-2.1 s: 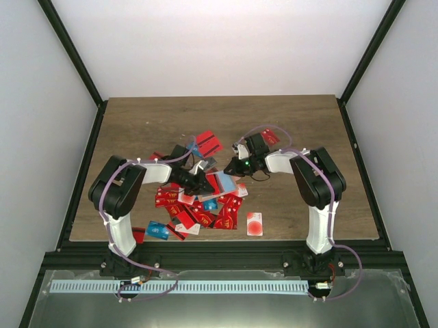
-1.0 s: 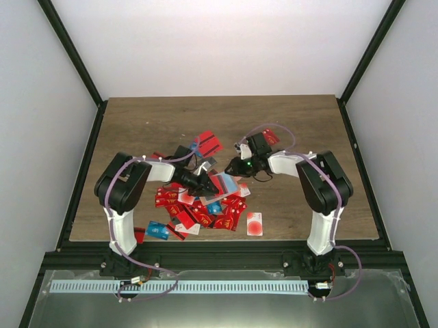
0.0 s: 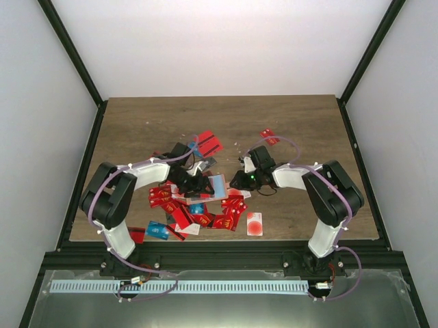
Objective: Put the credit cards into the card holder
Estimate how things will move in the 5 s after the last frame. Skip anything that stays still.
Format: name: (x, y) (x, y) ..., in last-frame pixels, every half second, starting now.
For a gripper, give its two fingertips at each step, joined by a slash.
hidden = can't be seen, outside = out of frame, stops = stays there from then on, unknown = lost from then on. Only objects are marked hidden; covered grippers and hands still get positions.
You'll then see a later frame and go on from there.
robot's left gripper: (203, 196)/(213, 193) (192, 198)/(208, 195) (189, 191)/(196, 191) (193, 191)/(198, 190) (198, 191)/(203, 190) (205, 191)/(209, 190) (201, 187)/(207, 186) (203, 188)/(204, 188) (204, 191)/(205, 191) (205, 191)/(206, 191) (213, 188)/(213, 188)
robot's right gripper: (230, 185)/(234, 186) (230, 186)/(234, 186) (230, 184)/(233, 185) (225, 182)/(227, 183) (221, 187)/(223, 187) (221, 187)/(223, 187) (219, 183)/(222, 183) (216, 184)/(221, 185) (215, 185)/(220, 186) (214, 185)/(218, 185) (217, 183)/(220, 183)

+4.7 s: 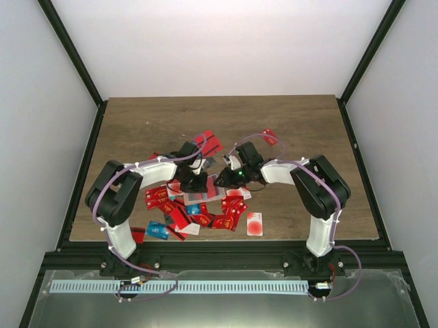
pink card holder with blue sleeves: (204, 189) (218, 186) stops
white card with red circles: (255, 224) (255, 224) (255, 224) (255, 224) (255, 224) (255, 224) (255, 224) (255, 224) (255, 224) (262, 237) (264, 240)
robot's left gripper: (207, 191)/(207, 191) (219, 185)/(219, 185) (204, 181)/(206, 181) (189, 193)/(191, 193) (186, 201)/(189, 200) (183, 204)/(189, 203) (180, 212)/(190, 211) (199, 219)/(209, 219) (210, 216)/(219, 216) (211, 216)/(220, 216) (224, 215)/(232, 216)
robot's right gripper: (214, 184)/(218, 185) (218, 182)/(223, 182) (209, 182)/(215, 183) (198, 185)/(206, 186) (202, 183)/(210, 183) (198, 190)/(205, 190) (206, 196)/(212, 195) (233, 201)/(243, 200) (242, 208)/(252, 209) (245, 224)/(255, 225) (257, 222)/(269, 224)

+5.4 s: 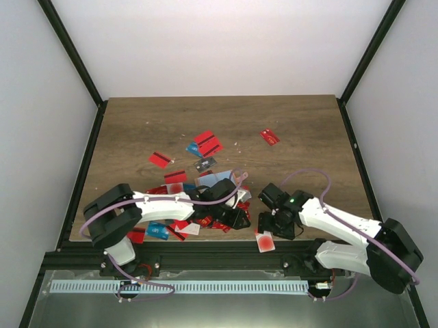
white card with red circles: (265, 241) (264, 241) (261, 241) (256, 235) (252, 233) (251, 233) (250, 233) (252, 234) (251, 225) (243, 194) (233, 169)
robot's left gripper: (244, 223)/(249, 225) (253, 228)/(256, 229) (252, 232)/(255, 233) (253, 232)/(256, 233) (248, 222)/(252, 223) (239, 224)/(245, 226) (241, 227)/(245, 229) (244, 232)/(248, 234) (243, 232)/(248, 233) (213, 185)/(220, 186) (195, 179)/(202, 179)
robot's right gripper: (259, 231)/(279, 235) (259, 242)/(278, 248) (258, 243)/(268, 248) (260, 248)/(260, 248) (255, 235)/(255, 235) (254, 234)/(260, 237) (250, 242)/(260, 247) (247, 240)/(253, 244) (249, 238)/(249, 238) (244, 202)/(244, 202) (229, 176)/(229, 176)

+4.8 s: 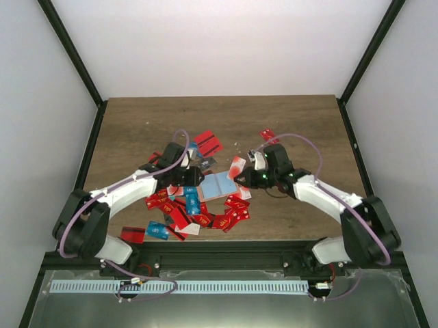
white card with red circles: (236, 168) (227, 171) (224, 175) (223, 178) (223, 177) (225, 175) (225, 176) (222, 183) (219, 188) stops
robot's right gripper: (235, 179)/(235, 179) (224, 182)/(224, 182) (225, 186)/(225, 186) (224, 189)/(224, 189) (226, 180)/(226, 180) (227, 183)/(227, 183) (226, 186)/(226, 186) (224, 191)/(224, 191) (220, 198)/(220, 198) stops

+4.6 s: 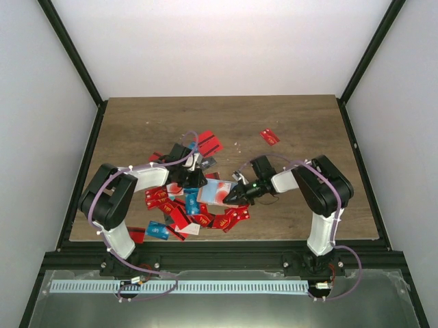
white card with red circles: (222, 193) (217, 190) stops
robot's left gripper: (203, 183)/(206, 182) (203, 183)/(207, 183) (203, 183)/(207, 183) (202, 183)/(205, 183) (196, 183)/(200, 183) (195, 188)/(198, 188) (199, 188)/(202, 188) (200, 188)/(202, 188) (196, 188)/(202, 188) (194, 187)/(206, 187) (198, 191)/(209, 191)
robot's right gripper: (224, 202)/(224, 202) (219, 199)/(220, 200) (215, 196)/(219, 199) (218, 193)/(226, 196) (224, 186)/(227, 186) (223, 186)/(224, 186) (220, 188)/(220, 188) (213, 186)/(213, 186) (221, 174)/(234, 174) (239, 190)/(258, 191) (242, 186)/(247, 187)

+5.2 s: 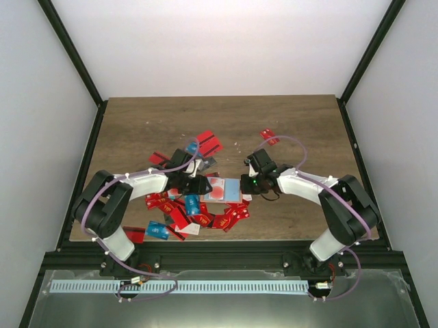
pink card holder with blue sleeves: (221, 191) (224, 191) (227, 191) (229, 190) stops
robot's left gripper: (201, 190)/(212, 190) (205, 190)/(214, 189) (212, 185)/(220, 184) (224, 185)/(231, 185) (229, 190)/(235, 189) (228, 191)/(235, 191) (228, 190)/(234, 190) (227, 191)/(233, 191) (229, 191)/(233, 191) (230, 189)/(233, 189) (232, 188)/(233, 188)
robot's right gripper: (242, 188)/(243, 188) (239, 192)/(239, 192) (237, 191)/(238, 191) (233, 190)/(233, 190) (238, 191)/(238, 191) (243, 189)/(243, 189) (233, 190)/(238, 191) (233, 188)/(237, 190) (234, 188)/(236, 189) stops

